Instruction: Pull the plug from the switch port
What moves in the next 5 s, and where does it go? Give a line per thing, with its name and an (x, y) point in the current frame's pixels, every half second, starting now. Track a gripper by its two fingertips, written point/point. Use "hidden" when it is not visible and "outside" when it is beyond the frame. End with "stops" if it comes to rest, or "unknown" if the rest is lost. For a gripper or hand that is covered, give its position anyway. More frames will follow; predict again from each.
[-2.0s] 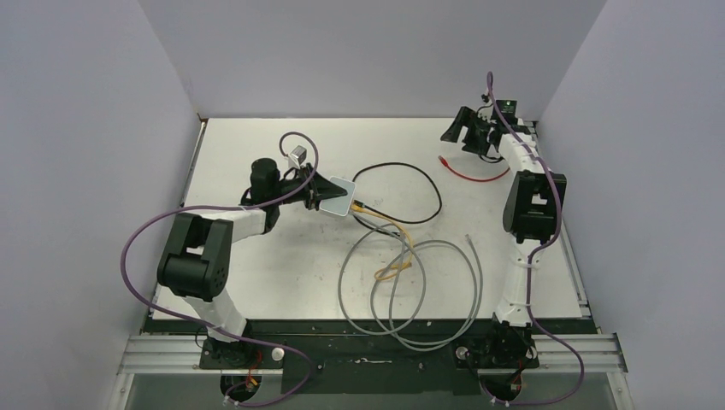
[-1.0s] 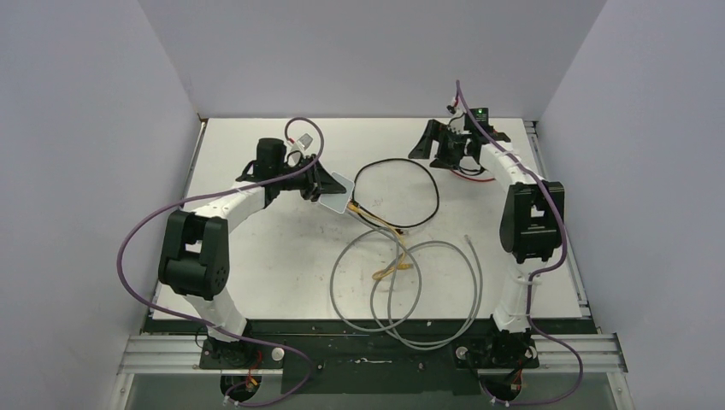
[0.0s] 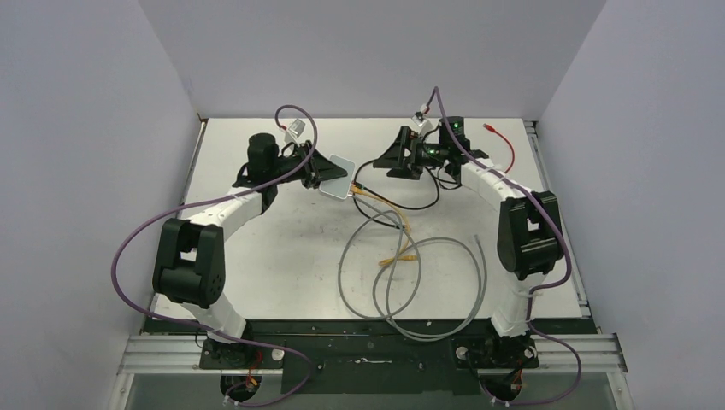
robot's right gripper: (373, 165)/(386, 174) (359, 168)/(368, 176) (351, 173)/(357, 179) (350, 173)/(353, 178) (347, 176)/(349, 179) (346, 174)/(348, 178) (348, 173)/(349, 176) (348, 174)/(349, 176) (350, 180)/(351, 182) (353, 182)/(354, 183) (367, 181)/(369, 182)

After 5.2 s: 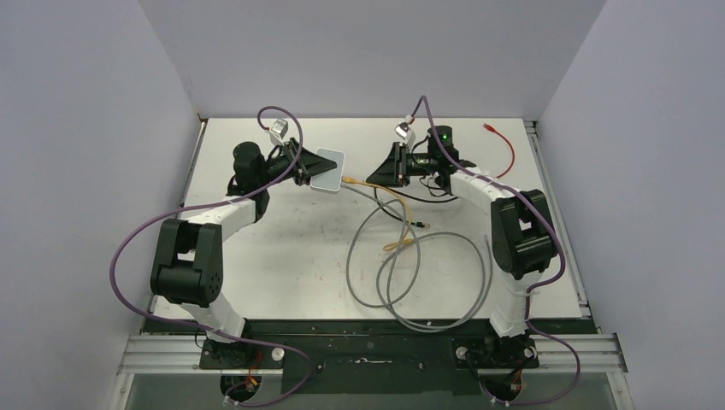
white network switch: (326, 170) (330, 172) (333, 173) (335, 180) stops
black cable: (412, 194) (415, 188) (413, 178) (426, 161) (461, 140) (508, 123) (538, 119) (517, 171) (504, 188) (498, 177) (494, 173)
yellow cable: (389, 214) (390, 217) (392, 220) (394, 225) stops
red cable: (485, 159) (485, 159) (485, 159) (485, 159) (485, 159) (485, 159) (485, 159) (483, 157) (480, 155) (471, 149) (466, 147)
robot's left gripper: (335, 167)/(336, 163) (339, 169)/(339, 166) (341, 171)/(342, 168) (345, 178)/(346, 174) stops
robot's right gripper: (368, 181)/(369, 182) (366, 166)/(367, 167) (364, 148)/(366, 149) (378, 111)/(379, 113) (408, 54)/(411, 55) (484, 21)/(488, 23) (529, 17)/(532, 19) (470, 108)/(474, 111) (444, 131)/(447, 133) (435, 107)/(438, 109) (427, 107)/(430, 109)

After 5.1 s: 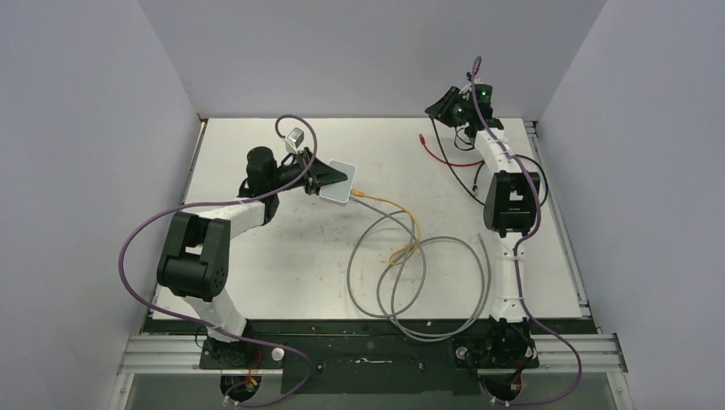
white network switch: (336, 182) (336, 182) (336, 182) (331, 188) (327, 197) (328, 186) stops
robot's left gripper: (346, 179)/(347, 176) (346, 179)/(347, 176) (346, 180)/(347, 176) (339, 186)/(341, 182) (334, 197)/(336, 193) (336, 186)/(337, 182) (337, 176)/(338, 173) stops
robot's right gripper: (426, 111)/(431, 114) (427, 124)/(447, 135) (428, 119)/(451, 131) (421, 148)/(442, 159) (399, 165)/(418, 175) (373, 177)/(388, 184) (359, 179)/(371, 186) (352, 181)/(362, 187) (345, 185)/(353, 190) (344, 188)/(348, 191) (342, 190)/(344, 192)

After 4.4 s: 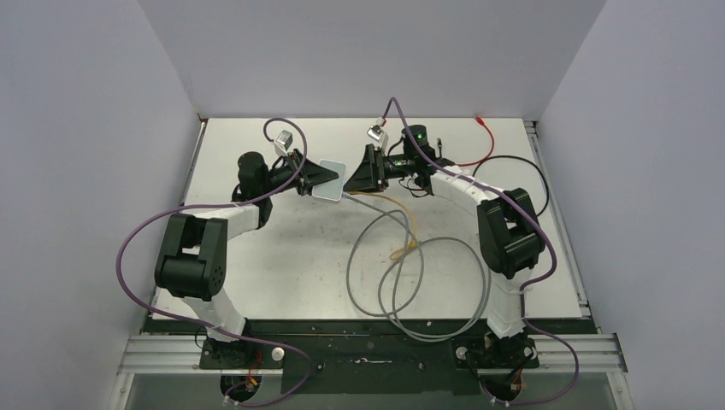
yellow cable: (392, 225) (392, 226) (392, 227) (392, 227) (393, 228) (398, 228) (398, 226) (400, 203) (413, 186) (419, 189) (432, 182)
robot's right gripper: (344, 188)/(349, 191) (342, 190)/(345, 192) (343, 192)/(344, 192) (344, 191)/(345, 192) (347, 192)/(348, 193) (358, 191)/(359, 192) (358, 189)/(359, 190) (360, 164)/(361, 164) (372, 145)/(375, 145) (391, 140)/(395, 140) (415, 126)/(419, 126)

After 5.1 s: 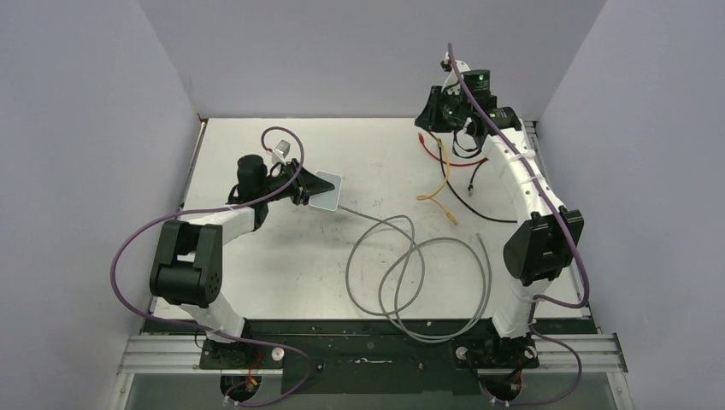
yellow cable: (436, 179) (452, 161) (470, 158) (478, 150) (474, 171) (462, 175) (459, 170) (457, 165) stops
robot's right gripper: (418, 123)/(422, 123) (441, 104)/(445, 104) (478, 98)/(483, 99) (485, 89)/(489, 89) (470, 117)/(474, 118) (443, 128)/(446, 129) (438, 124)/(441, 126) (442, 122)/(444, 124) (454, 127)/(460, 134) (451, 127)/(469, 143) (454, 123)/(474, 138)

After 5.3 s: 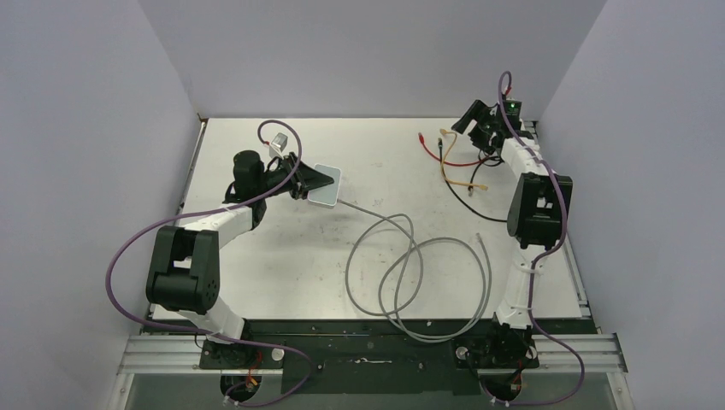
white network switch: (324, 186) (324, 186) (324, 187) (325, 186) (326, 183) (325, 183) (325, 182) (325, 181) (325, 179) (325, 174) (324, 167)
robot's left gripper: (332, 183)/(333, 179) (332, 183)/(333, 179) (332, 184)/(333, 181) (333, 184)/(334, 180) (334, 180)/(334, 177) (334, 180)/(335, 176) (334, 180)/(335, 176) (334, 180)/(335, 176) (334, 178)/(335, 175) (333, 173)/(334, 169) (333, 161)/(333, 157)
robot's right gripper: (453, 128)/(473, 143) (450, 138)/(471, 152) (428, 156)/(449, 168) (385, 168)/(403, 176) (363, 178)/(375, 182) (349, 188)/(359, 190) (343, 192)/(351, 195) (340, 194)/(345, 197) (339, 196)/(342, 197) (334, 184)/(339, 188) (333, 171)/(336, 178)

